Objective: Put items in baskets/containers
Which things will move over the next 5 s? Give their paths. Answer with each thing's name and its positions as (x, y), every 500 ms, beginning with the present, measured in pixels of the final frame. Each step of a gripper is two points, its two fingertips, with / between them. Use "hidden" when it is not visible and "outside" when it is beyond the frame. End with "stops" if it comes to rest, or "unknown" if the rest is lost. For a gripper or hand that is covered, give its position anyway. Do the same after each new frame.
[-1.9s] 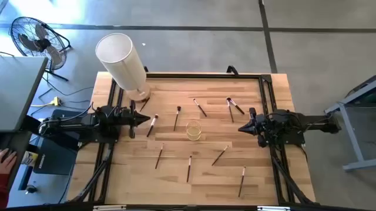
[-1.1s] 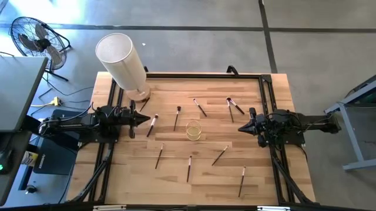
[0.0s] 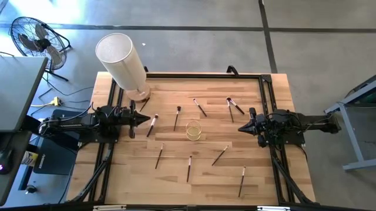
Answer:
thick makeup brush with silver band: (152, 125) (152, 125) (152, 125) (152, 125) (152, 125) (152, 125) (152, 125) (153, 125) (162, 122) (182, 120) (202, 120)
robot's left gripper: (151, 119)/(151, 119) (151, 119)/(151, 119) (150, 116)/(150, 116) (163, 101)/(163, 101) (164, 112)/(166, 113) (158, 112)/(163, 114) (155, 115)/(160, 117) (159, 117)/(159, 117) (168, 112)/(168, 112) (191, 104)/(191, 104) (205, 113)/(205, 113)

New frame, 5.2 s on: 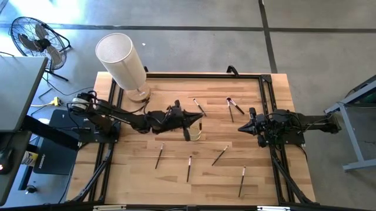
thick makeup brush with silver band: (200, 121) (197, 125) (196, 125) stops
robot's left gripper: (202, 116)/(202, 116) (200, 119)/(200, 119) (199, 117)/(199, 120) (203, 110)/(204, 116) (198, 95)/(201, 101) (170, 121)/(171, 122) (162, 141)/(162, 141) (160, 130)/(160, 130) stops
robot's right gripper: (239, 130)/(239, 130) (239, 130)/(239, 130) (239, 130)/(239, 130) (239, 130)/(239, 130) (239, 130)/(239, 130) (238, 126)/(238, 126) (233, 113)/(233, 113) (217, 97)/(217, 97) (225, 99)/(228, 96) (229, 99)/(232, 96) (229, 103)/(231, 101)

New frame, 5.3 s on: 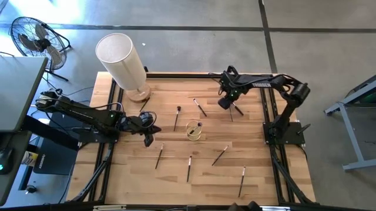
large fluffy makeup brush: (236, 107) (222, 110) (209, 113) (198, 118) (195, 126) (194, 128) stops
robot's left gripper: (161, 130)/(161, 130) (162, 129)/(162, 129) (162, 128)/(162, 128) (163, 128)/(163, 128) (163, 128)/(163, 128) (162, 123)/(163, 124) (163, 112)/(166, 116) (156, 128)/(161, 130) (158, 141)/(163, 143) (161, 143)/(165, 145) (162, 141)/(166, 143)
robot's right gripper: (229, 103)/(229, 102) (231, 97)/(231, 97) (212, 95)/(212, 95) (195, 115)/(195, 115) (193, 123)/(193, 120) (204, 114)/(206, 108) (225, 116)/(227, 115) (229, 118)/(230, 117) stops

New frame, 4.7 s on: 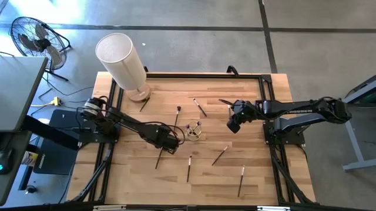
robot's left gripper: (161, 142)/(165, 145) (162, 140)/(167, 142) (163, 142)/(166, 143) (162, 144)/(165, 146) (162, 144)/(164, 145) (166, 142)/(166, 142) (177, 121)/(177, 121) (194, 108)/(194, 108) (205, 114)/(205, 114) (205, 118)/(206, 119) (202, 118)/(205, 121)

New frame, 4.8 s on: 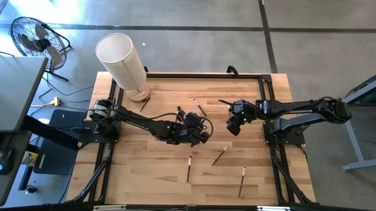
slim makeup brush with silver band: (230, 113) (230, 113) (230, 113) (230, 113) (230, 113) (230, 113) (229, 112) (228, 110) hidden (196, 114) (192, 127)
robot's left gripper: (202, 117)/(205, 120) (192, 117)/(195, 120) (171, 131)/(171, 131) (159, 130)/(159, 130) (156, 128)/(156, 128) (156, 128)/(156, 128) (156, 128)/(156, 128) (156, 128)/(156, 128) (157, 125)/(157, 125) stops
robot's right gripper: (226, 123)/(227, 122) (224, 117)/(224, 116) (217, 111)/(217, 110) (218, 101)/(218, 101) (228, 99)/(231, 98) (226, 102)/(231, 101) (227, 104)/(228, 104) (226, 100)/(226, 100) (215, 92)/(215, 92) (196, 106)/(196, 106) (190, 121)/(190, 121)

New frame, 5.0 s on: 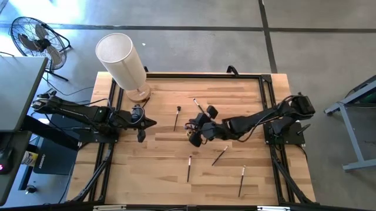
makeup brush with wide dark head: (177, 118) (177, 118) (177, 118) (177, 118) (177, 118) (177, 118) (176, 118) (171, 114) (168, 114) hidden hidden
robot's left gripper: (157, 122)/(157, 123) (156, 116)/(157, 120) (160, 110)/(163, 114) (172, 105)/(177, 106) (179, 107)/(183, 109) (177, 106)/(182, 108) (179, 108)/(181, 109) (176, 105)/(176, 105) (174, 105)/(174, 105) (187, 105)/(187, 105) (198, 108)/(198, 108)
robot's right gripper: (190, 121)/(190, 121) (192, 123)/(194, 119) (225, 111)/(228, 109) (229, 117)/(231, 115) (233, 118)/(235, 116) (233, 116)/(235, 114) (232, 116)/(234, 114) (228, 115)/(230, 113) (229, 113)/(231, 112) (231, 115)/(233, 113) (230, 117)/(232, 115)

